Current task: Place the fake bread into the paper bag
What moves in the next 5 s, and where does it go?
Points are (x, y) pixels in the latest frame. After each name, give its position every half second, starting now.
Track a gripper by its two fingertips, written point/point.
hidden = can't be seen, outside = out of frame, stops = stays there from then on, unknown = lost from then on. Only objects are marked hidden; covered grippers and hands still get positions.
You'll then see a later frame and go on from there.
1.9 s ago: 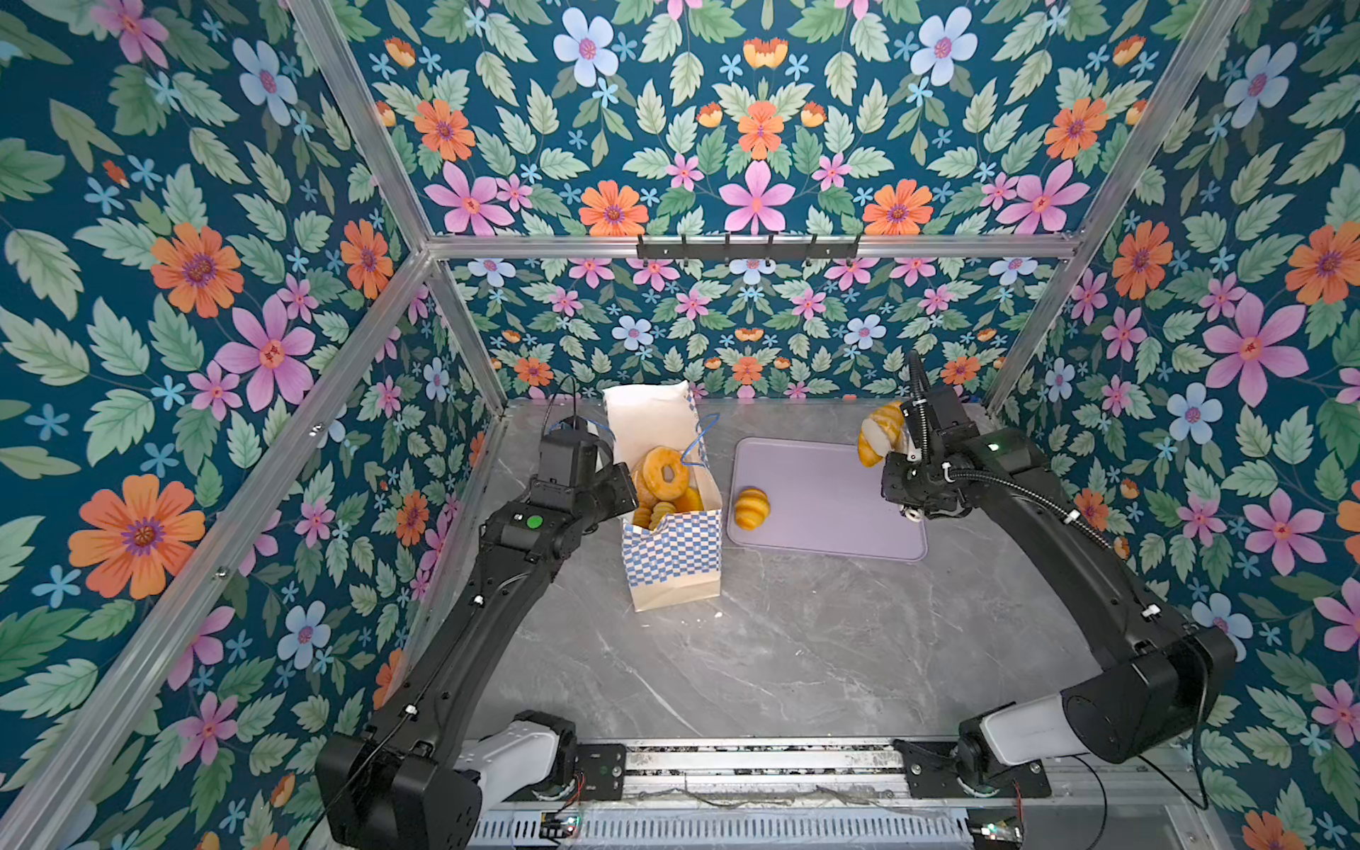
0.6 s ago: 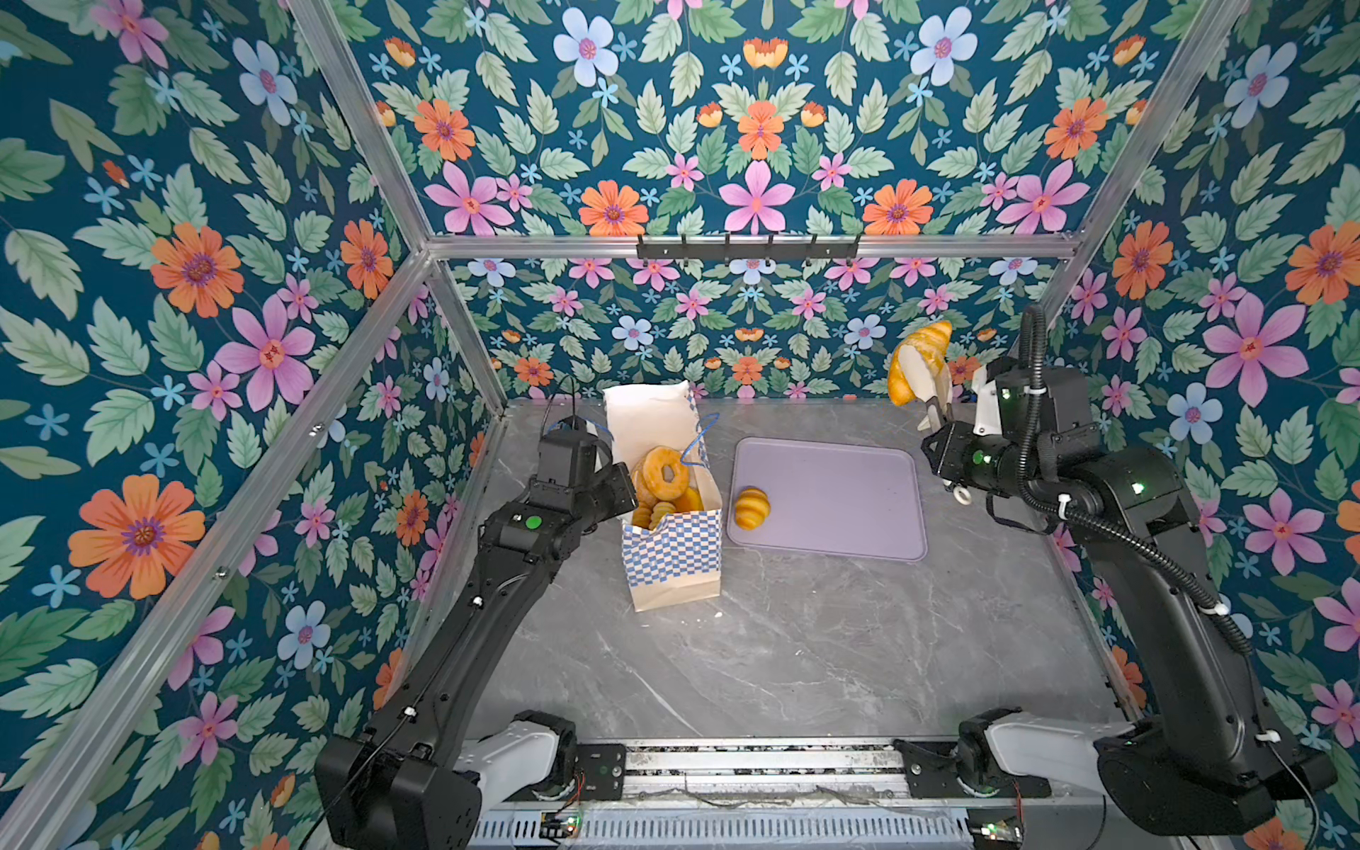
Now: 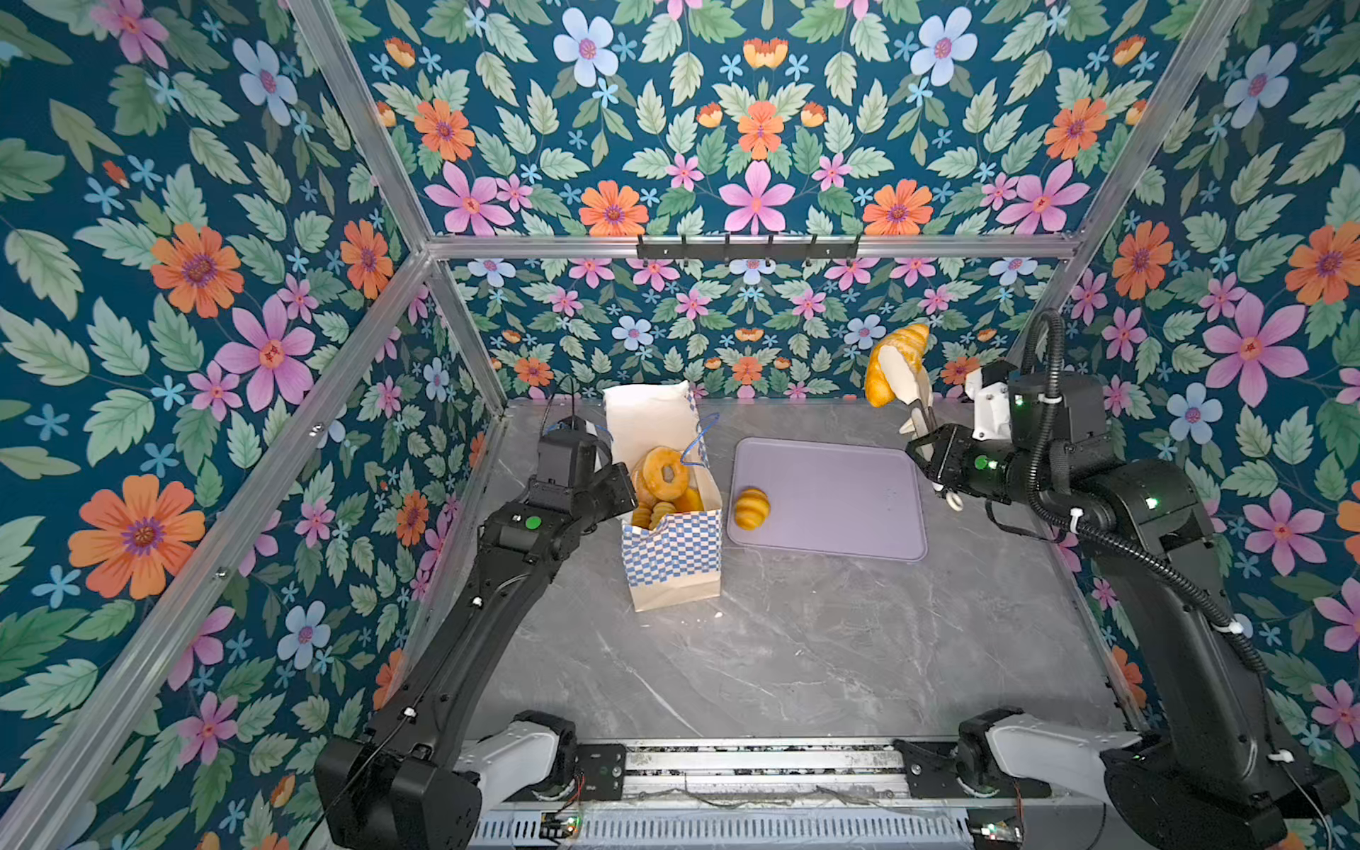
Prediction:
fake croissant: (897, 363) (852, 365) (788, 363) (711, 371) (652, 387) (651, 416) (657, 439) (669, 458) (685, 487) stops
white-tipped tongs: (927, 414) (888, 419) (831, 414) (760, 420) (705, 433) (699, 452) (700, 468) (704, 472) (707, 460) (725, 436) (793, 419)
right gripper: (920, 425)/(939, 421) (884, 429)/(903, 423) (829, 427)/(846, 419) (760, 432)/(775, 423) (705, 443)/(720, 433) (697, 462)/(712, 451) (697, 474)/(712, 464) (699, 479)/(715, 467) (701, 470)/(723, 455) (721, 449)/(744, 435) (786, 433)/(812, 423)

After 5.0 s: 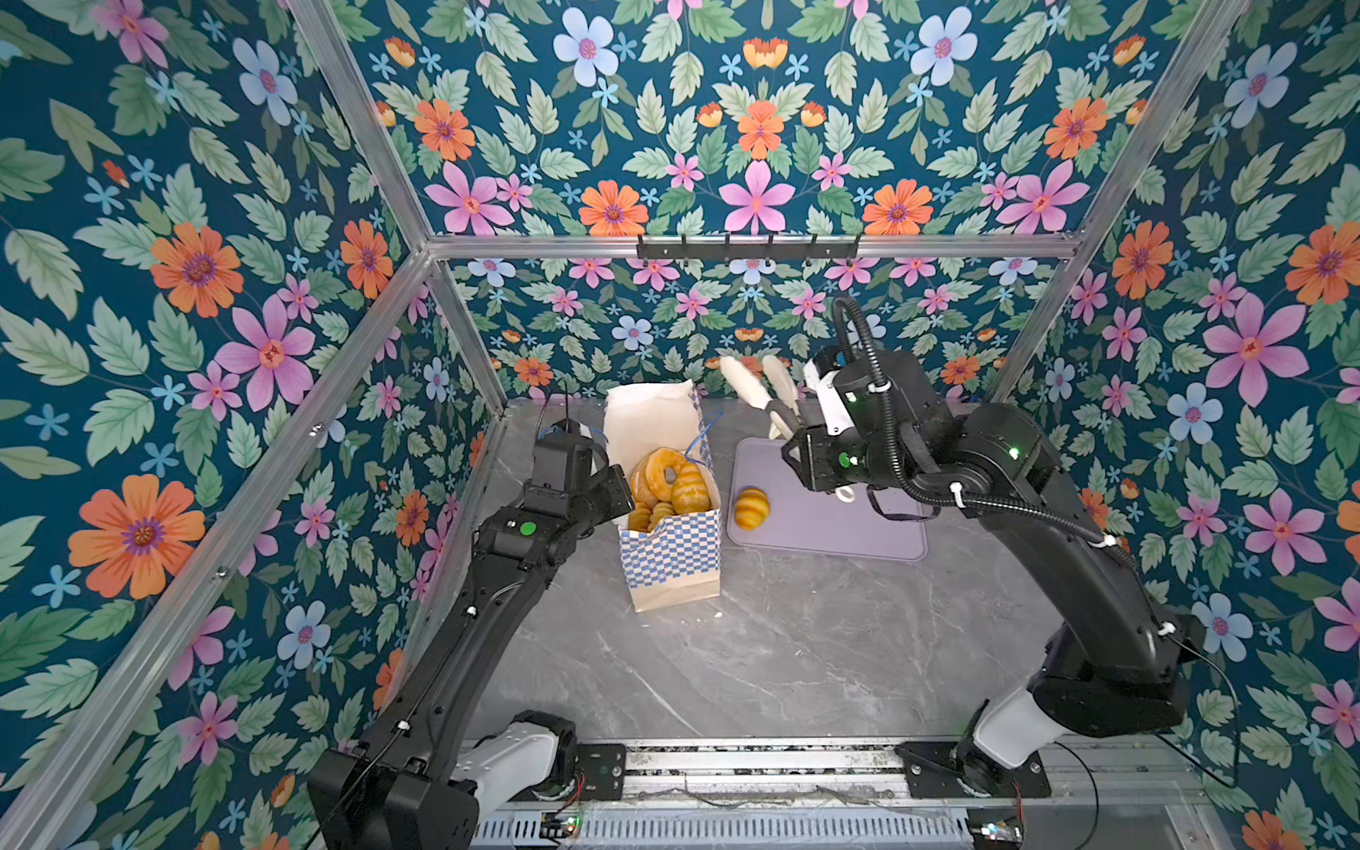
round striped bread roll: (750, 508) (750, 508) (750, 508) (750, 508) (750, 508) (750, 508) (750, 508) (755, 506) (774, 499) (788, 467) (801, 428)
white-tipped tongs: (793, 419) (831, 438) (814, 476) (796, 499) (782, 510) (772, 515) (770, 516) (773, 515) (791, 509) (809, 484) (827, 454)
right gripper: (786, 433)/(812, 423) (822, 450)/(850, 442) (805, 487)/(833, 478) (786, 506)/(814, 498) (771, 515)/(797, 508) (762, 519)/(786, 513) (761, 520)/(781, 514) (764, 519)/(783, 513) (782, 513)/(801, 507) (802, 490)/(821, 484) (821, 462)/(840, 456)

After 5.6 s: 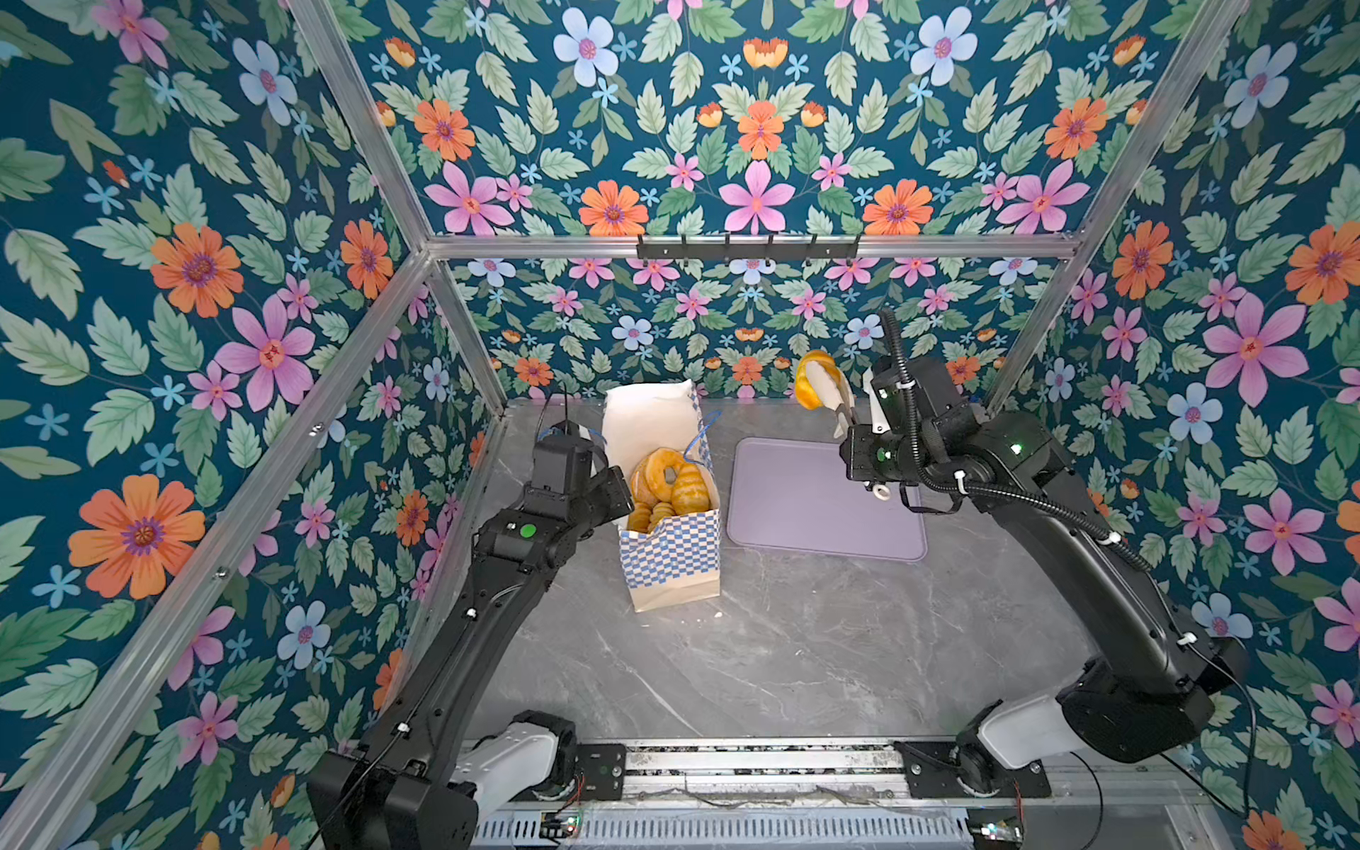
round striped bread roll: (816, 382) (818, 349) (776, 348) (702, 359) (664, 387) (658, 420) (664, 439) (667, 493) (654, 499) (644, 504) (643, 504)
white-tipped tongs: (848, 419) (858, 399) (823, 399) (753, 403) (713, 421) (700, 445) (701, 459) (706, 453) (726, 434) (766, 425) (889, 456)
left gripper: (612, 476)/(620, 482) (612, 476)/(620, 482) (612, 476)/(620, 482) (612, 476)/(620, 482) (612, 476)/(620, 482) (612, 478)/(620, 484) (612, 478)/(620, 484) (612, 478)/(620, 484) (605, 465)/(624, 469) (589, 450)/(617, 452) (539, 426)/(569, 425)
right gripper: (844, 429)/(863, 423) (854, 413)/(873, 407) (821, 414)/(838, 406) (753, 420)/(770, 409) (715, 435)/(730, 424) (701, 455)/(716, 444) (699, 466)/(714, 455) (699, 463)/(720, 448) (722, 448)/(744, 433) (763, 440)/(787, 427) (879, 465)/(905, 458)

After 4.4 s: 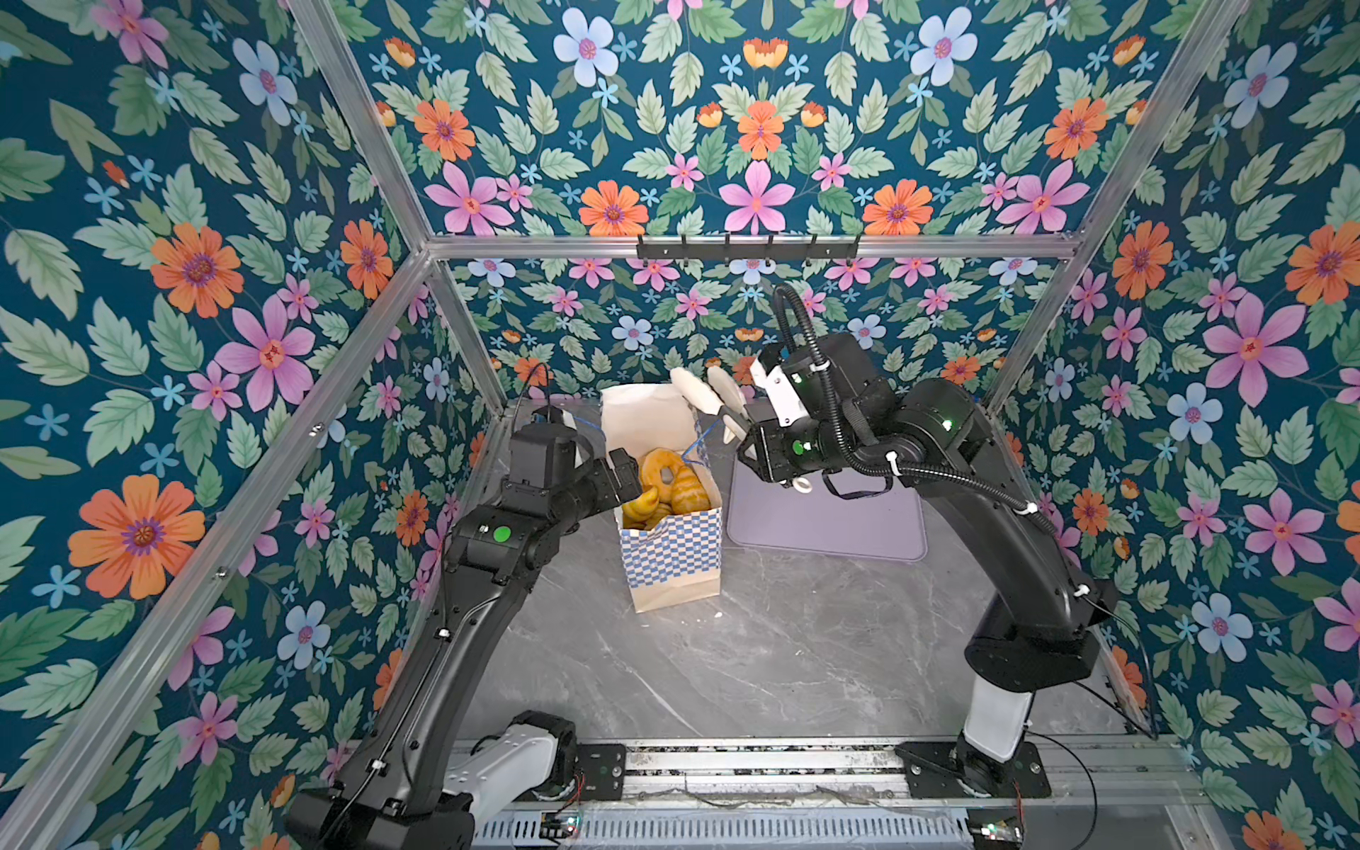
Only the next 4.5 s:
white-tipped tongs: (742, 419) (865, 449) (980, 480) (979, 510) (969, 535) stops
left gripper: (599, 455)/(627, 457) (549, 431)/(579, 431) (501, 409)/(533, 407) (491, 428)/(525, 430) (493, 449)/(525, 444) (493, 471)/(526, 467) (496, 492)/(532, 492) (510, 510)/(557, 506) (520, 517)/(575, 511) (523, 512)/(580, 506)
right gripper: (739, 436)/(763, 421) (856, 460)/(882, 452) (965, 484)/(993, 482) (966, 512)/(994, 512) (953, 540)/(982, 546) (954, 533)/(989, 537) (952, 521)/(995, 521) (923, 525)/(973, 523) (904, 523)/(960, 521) (903, 516)/(958, 516)

